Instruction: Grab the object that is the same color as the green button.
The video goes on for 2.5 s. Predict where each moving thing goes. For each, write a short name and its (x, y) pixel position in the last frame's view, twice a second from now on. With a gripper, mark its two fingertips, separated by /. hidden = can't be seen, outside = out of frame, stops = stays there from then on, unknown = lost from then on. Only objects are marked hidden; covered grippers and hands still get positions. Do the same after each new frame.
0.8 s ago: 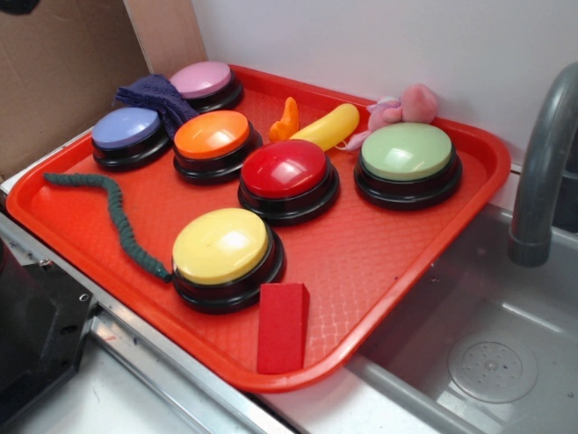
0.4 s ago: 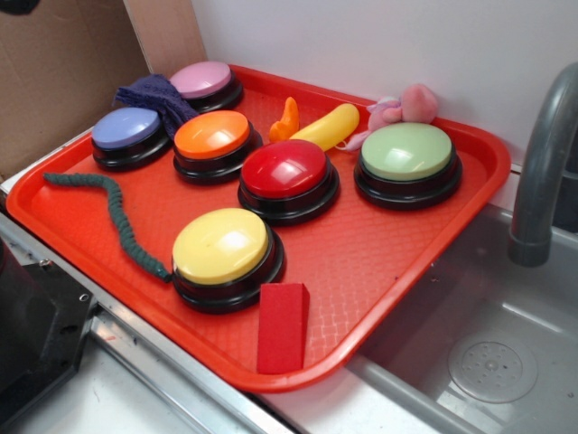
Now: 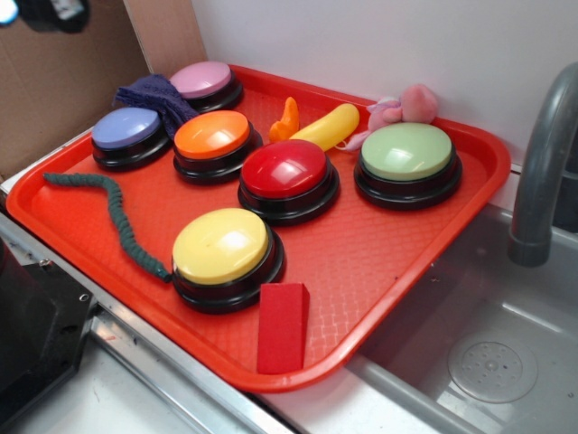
robot's right gripper: (14, 25)/(74, 28) (51, 78)/(123, 69) (84, 156)/(151, 149) (97, 212)/(158, 205) (109, 212)/(150, 206) (119, 214)/(139, 210)

